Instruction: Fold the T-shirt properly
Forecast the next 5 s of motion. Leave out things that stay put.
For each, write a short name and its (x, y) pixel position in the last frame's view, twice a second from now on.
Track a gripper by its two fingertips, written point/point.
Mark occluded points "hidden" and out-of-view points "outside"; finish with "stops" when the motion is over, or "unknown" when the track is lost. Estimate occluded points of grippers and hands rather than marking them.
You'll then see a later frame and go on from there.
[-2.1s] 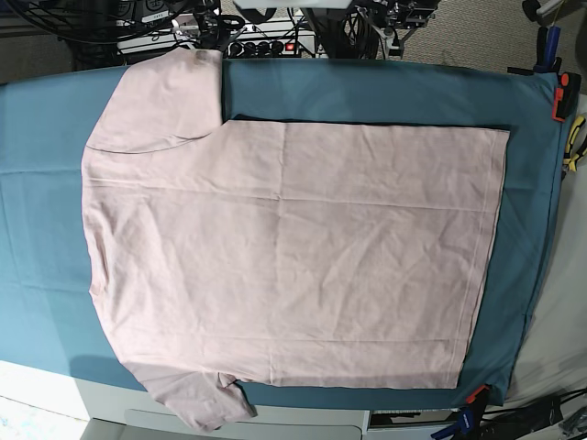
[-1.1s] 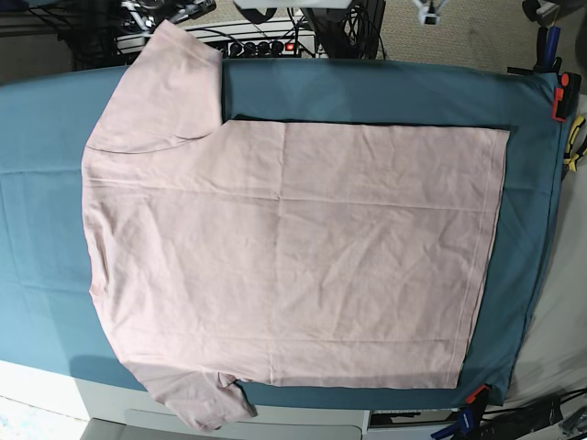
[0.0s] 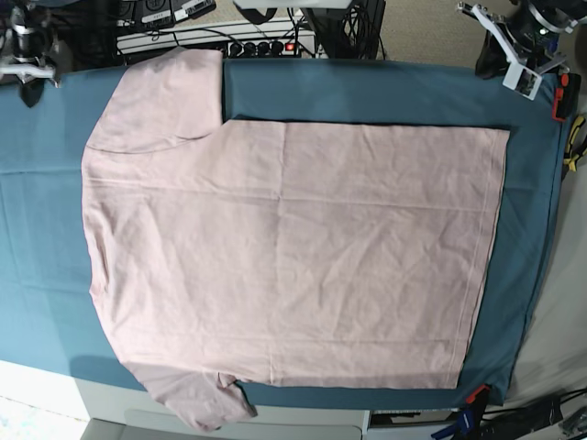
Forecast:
pale pink T-shirt: (280, 246) (280, 246) (280, 246) (280, 246) (280, 246) (280, 246) (280, 246) (284, 228) (284, 200) (279, 184) (274, 179)
robot's left gripper: (480, 79)/(479, 78) (481, 76)/(480, 75) (495, 87)/(469, 70) (511, 105)/(484, 92) (524, 162)/(503, 161) (510, 154)/(494, 156) (494, 146)/(493, 147) (500, 116)/(498, 116) (505, 71)/(503, 71) (490, 44)/(489, 44) (484, 38)/(483, 38)
robot's right gripper: (44, 102)/(44, 101) (84, 98)/(75, 90) (125, 104)/(117, 96) (149, 102)/(148, 101) (150, 101)/(150, 101) (150, 100)/(149, 100) (149, 99)/(149, 99) (136, 77)/(135, 77) (135, 33)/(134, 32) (128, 22)/(127, 22) (116, 17)/(116, 16)

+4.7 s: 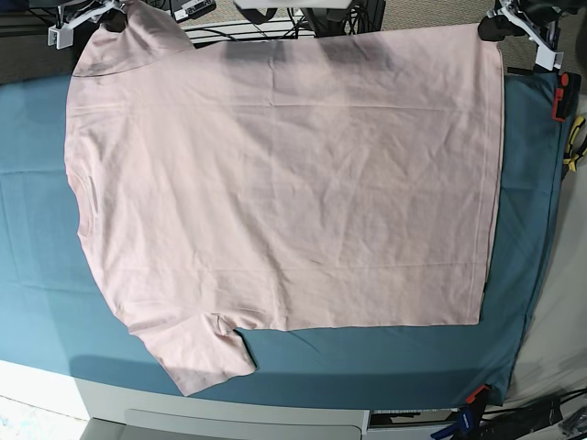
pale pink T-shirt: (278, 181) (271, 178) (270, 189) (270, 204) (270, 214) stops
robot's left gripper: (488, 41)/(487, 41) (492, 51)/(491, 51) (497, 104)/(495, 104) (501, 144)/(499, 144) (504, 147)/(502, 146) (509, 153)/(507, 152) (534, 155)/(505, 152) (531, 150)/(502, 147) stops
robot's right gripper: (128, 18)/(127, 18) (95, 23)/(95, 23) (99, 85)/(99, 85) (114, 159)/(113, 159) (114, 176)/(113, 176) (108, 172)/(107, 172) (112, 166)/(95, 158) (83, 107)/(70, 96) (139, 114)/(126, 105) (145, 103)/(138, 99) (139, 105)/(138, 104)

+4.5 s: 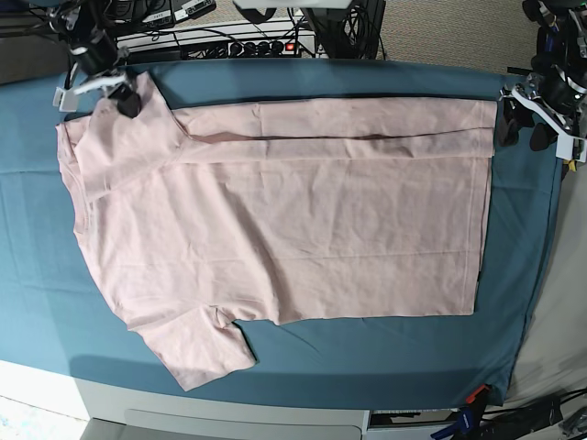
pale pink T-shirt: (270, 214) (271, 215) (272, 216) (272, 217) (272, 217) (272, 217) (272, 217) (272, 217) (272, 217) (276, 214) (277, 205)
robot's left gripper: (533, 151)/(504, 146) (533, 150)/(504, 146) (533, 150)/(504, 146) (533, 150)/(504, 146) (531, 142)/(502, 137) (514, 151)/(485, 141) (522, 129)/(495, 126) (517, 110)/(495, 114) (484, 117)/(464, 118) (472, 114)/(471, 114) (472, 96)/(470, 96)
robot's right gripper: (145, 103)/(138, 99) (139, 105)/(138, 104) (149, 175)/(147, 174) (182, 225)/(151, 228) (86, 174)/(64, 161) (76, 146)/(69, 131) (88, 138)/(87, 137) (89, 139)/(88, 138) (89, 139)/(88, 138) (91, 138)/(91, 137) (90, 106)/(90, 106)

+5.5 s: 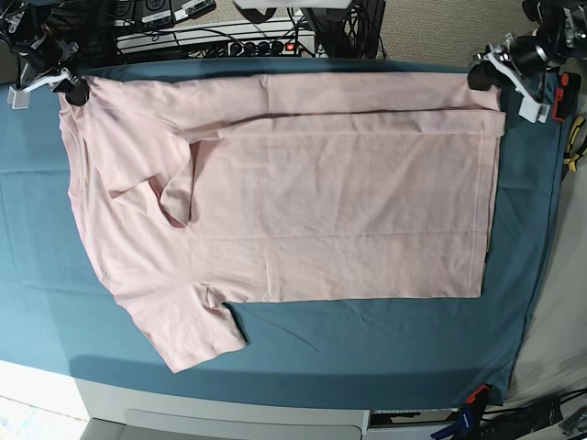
robot's left gripper: (477, 90)/(475, 90) (488, 91)/(487, 91) (511, 95)/(492, 90) (565, 191)/(545, 184) (535, 276)/(520, 277) (494, 284)/(479, 290) (479, 286)/(464, 291) (464, 289)/(463, 289) stops
robot's right gripper: (90, 95)/(89, 94) (91, 90)/(90, 89) (66, 103)/(58, 96) (30, 191)/(19, 186) (121, 274)/(105, 271) (132, 274)/(118, 270) (134, 275)/(119, 271) (120, 282)/(104, 278) (99, 278)/(81, 269) (134, 277)/(116, 268) (129, 270)/(127, 270)

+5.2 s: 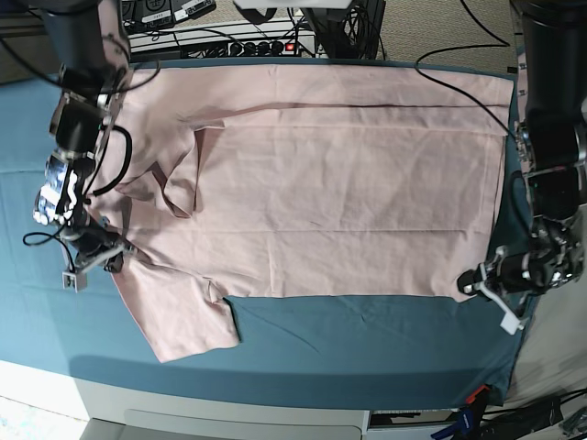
pale pink T-shirt: (278, 189) (278, 177) (277, 159) (276, 152) (276, 149) (276, 149) (276, 149) (276, 149) (281, 145) (285, 141) (285, 141)
robot's left gripper: (462, 293)/(461, 293) (478, 267)/(477, 268) (487, 246)/(486, 246) (487, 210)/(486, 211) (488, 206)/(485, 209) (508, 218)/(502, 223) (507, 232)/(500, 235) stops
robot's right gripper: (125, 262)/(123, 261) (117, 228)/(116, 228) (93, 196)/(92, 196) (88, 178)/(86, 178) (91, 168)/(86, 169) (70, 212)/(53, 209) (111, 250)/(99, 240) (147, 255)/(145, 254) (146, 217)/(146, 217) (184, 128)/(183, 128) (220, 108)/(219, 108)

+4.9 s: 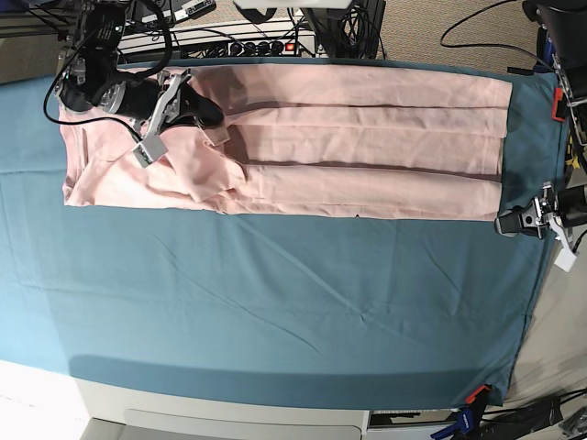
pale pink T-shirt: (285, 141) (285, 141) (285, 141) (285, 141) (285, 141) (285, 141) (285, 141) (285, 141) (283, 140) (246, 140) (210, 140)
robot's left gripper: (507, 232)/(500, 235) (509, 232)/(501, 235) (530, 212)/(522, 216) (526, 185)/(518, 188) (501, 161)/(493, 163) (486, 164)/(476, 163) (488, 162)/(474, 157) (472, 158)/(463, 156) (456, 152)/(455, 151) (335, 157)/(334, 156) (238, 155)/(237, 153)
robot's right gripper: (219, 110)/(218, 111) (217, 84)/(202, 96) (118, 142)/(99, 146) (161, 137)/(141, 144) (195, 136)/(174, 147) (195, 136)/(174, 147) (195, 136)/(174, 147) (195, 136)/(174, 148) (170, 141)/(148, 150) (107, 144)/(85, 146) (108, 144)/(85, 146)

